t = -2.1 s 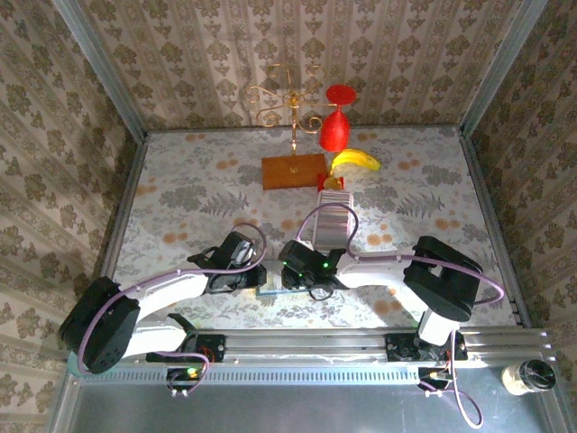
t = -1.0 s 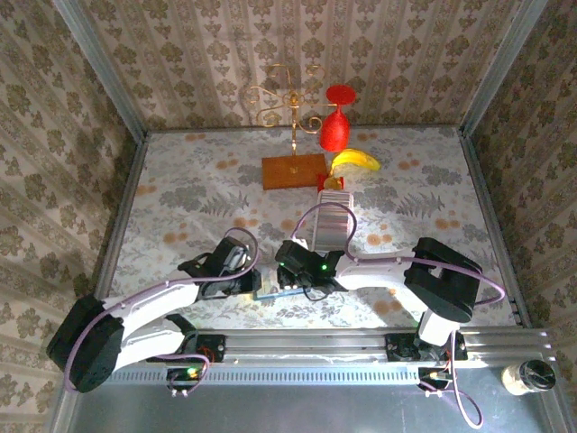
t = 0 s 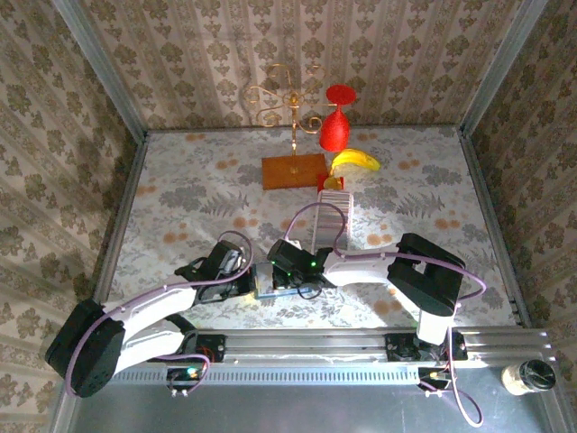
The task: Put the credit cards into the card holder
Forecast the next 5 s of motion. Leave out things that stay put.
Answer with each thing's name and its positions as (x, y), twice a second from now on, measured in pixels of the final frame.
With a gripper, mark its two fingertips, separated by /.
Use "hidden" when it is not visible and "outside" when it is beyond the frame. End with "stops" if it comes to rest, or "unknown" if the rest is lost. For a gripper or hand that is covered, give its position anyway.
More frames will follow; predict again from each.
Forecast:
robot's left gripper: (254, 283)/(254, 283) (246, 282)/(253, 281) (248, 285)/(257, 283) (251, 286)/(254, 285) (254, 284)/(256, 284) (252, 285)/(255, 284) (231, 287)/(236, 285) (221, 287)/(228, 285) (228, 281)/(241, 277) (245, 278)/(259, 276) (246, 280)/(260, 277)
robot's right gripper: (280, 279)/(280, 279) (286, 279)/(293, 279) (292, 285)/(303, 285) (282, 283)/(296, 284) (272, 281)/(285, 283) (266, 279)/(277, 281) (261, 283)/(271, 284) (247, 278)/(257, 279) (287, 249)/(298, 240) (335, 253)/(339, 227) (333, 257)/(335, 225)

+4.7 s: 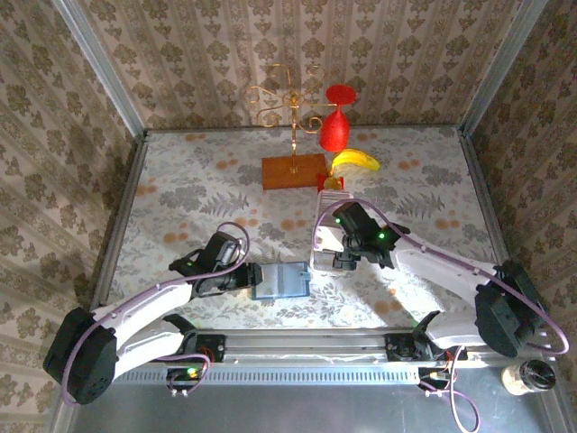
robot's right gripper: (336, 257)/(339, 224) (331, 260)/(332, 228) (329, 259)/(328, 235) (328, 260)/(327, 229) (327, 261)/(323, 229) (327, 258)/(323, 232) (331, 262)/(327, 233) (329, 262)/(324, 230) (328, 255)/(326, 239) (329, 252)/(328, 244) (329, 251)/(329, 249)

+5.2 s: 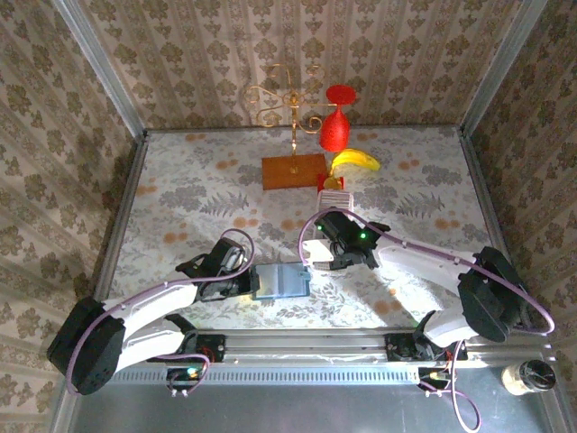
beige credit card: hidden (332, 264) (311, 268) (294, 273) (287, 275) stops
robot's left gripper: (252, 284)/(258, 283) (246, 282)/(254, 281) (253, 278)/(268, 278) (250, 283)/(268, 283) (253, 281)/(271, 281) (256, 280)/(268, 281) stops
robot's right gripper: (329, 251)/(329, 249) (328, 251)/(328, 251) (315, 261)/(315, 261) (295, 270)/(295, 270) (288, 272)/(288, 272) (289, 272)/(289, 272) (290, 270)/(290, 270) (293, 270)/(293, 270) (294, 268)/(294, 268) (291, 265)/(291, 265) (289, 270)/(289, 270)

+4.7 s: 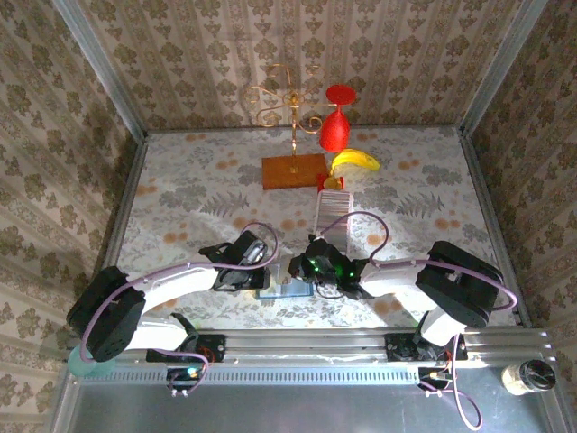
beige credit card: (286, 272) (284, 274) (282, 276) (278, 277) (272, 278) (272, 279) stops
robot's right gripper: (291, 267)/(291, 267) (290, 273)/(290, 273) (290, 275)/(290, 275) (287, 277)/(287, 277) (281, 277)/(282, 277) (276, 277)/(278, 277) (278, 279)/(282, 280) (278, 280)/(278, 280) (278, 281)/(287, 282) (293, 287)/(303, 288) (292, 288)/(306, 289)

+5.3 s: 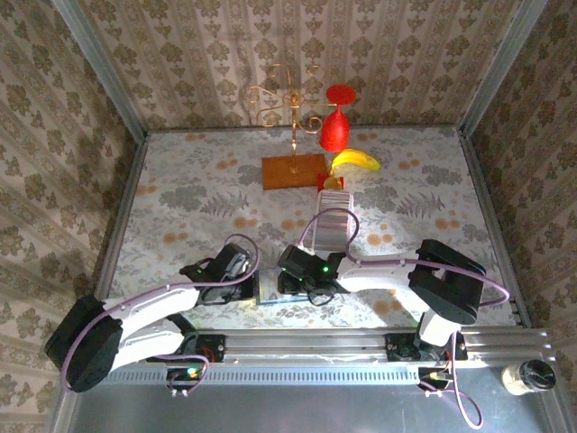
robot's left gripper: (255, 289)/(257, 288) (255, 290)/(257, 290) (252, 292)/(255, 292) (249, 289)/(250, 289) (229, 287)/(230, 287) (198, 273)/(203, 270) (183, 268)/(194, 263) (213, 275)/(229, 268) (247, 281)/(263, 278) (250, 284)/(264, 282) (252, 286)/(262, 285)
robot's right gripper: (285, 286)/(299, 287) (271, 284)/(284, 286) (267, 283)/(278, 286) (259, 283)/(269, 286) (255, 284)/(265, 286) (237, 282)/(247, 285) (219, 274)/(230, 276) (291, 210)/(306, 203) (337, 259)/(344, 228) (332, 261)/(335, 229) (328, 257)/(327, 233)

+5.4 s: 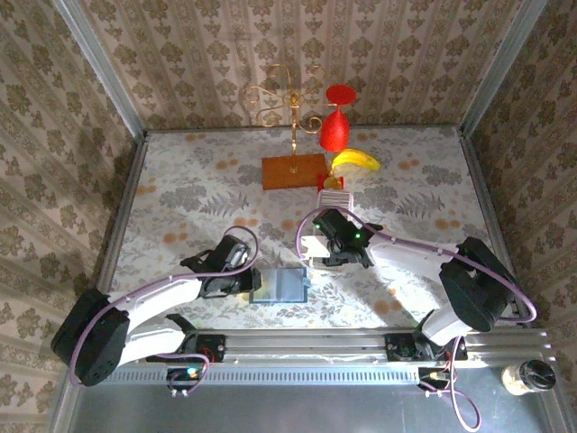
white credit card: hidden hidden hidden hidden hidden hidden hidden hidden hidden (322, 254) (311, 246)
robot's left gripper: (250, 282)/(258, 281) (250, 282)/(258, 281) (251, 282)/(258, 281) (251, 282)/(258, 281) (251, 282)/(258, 281) (251, 282)/(258, 281) (251, 282)/(258, 281) (251, 283)/(257, 282) (251, 283)/(258, 282) (247, 278)/(259, 277) (261, 254)/(272, 256)
robot's right gripper: (328, 254)/(327, 237) (327, 251)/(326, 239) (327, 249)/(327, 241) (329, 249)/(329, 240) (331, 254)/(331, 232) (328, 265)/(326, 232) (321, 251)/(320, 237) (323, 248)/(323, 237) (324, 243)/(324, 237) (321, 252)/(321, 252) (301, 230)/(301, 230)

